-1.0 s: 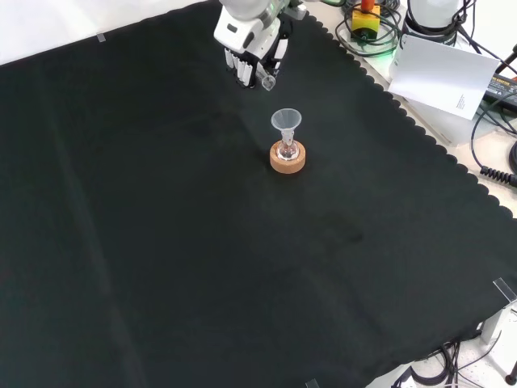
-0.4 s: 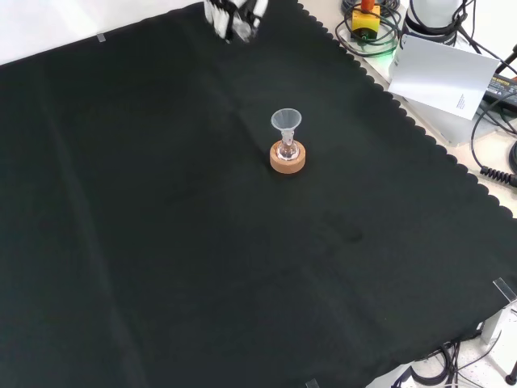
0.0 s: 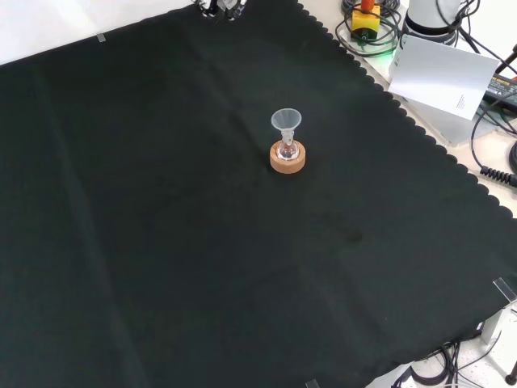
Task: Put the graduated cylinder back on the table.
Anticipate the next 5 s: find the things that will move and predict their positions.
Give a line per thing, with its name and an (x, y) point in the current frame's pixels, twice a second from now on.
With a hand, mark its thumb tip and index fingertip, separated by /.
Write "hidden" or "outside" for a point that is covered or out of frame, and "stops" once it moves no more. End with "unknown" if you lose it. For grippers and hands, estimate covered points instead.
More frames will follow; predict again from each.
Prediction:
clear graduated cylinder: (223, 3) (220, 44) (215, 82) (193, 91) (178, 102) (173, 108) (174, 110) (174, 111) stops
five-fingered robot hand: (233, 16)/(212, 14) (231, 55)/(210, 53) (226, 90)/(206, 91) (202, 99)/(184, 97) (187, 110)/(170, 108) (182, 115)/(166, 112) (183, 117)/(167, 114) (184, 117)/(166, 116) (185, 116)/(157, 120) (188, 110)/(147, 112) (186, 90)/(138, 87)

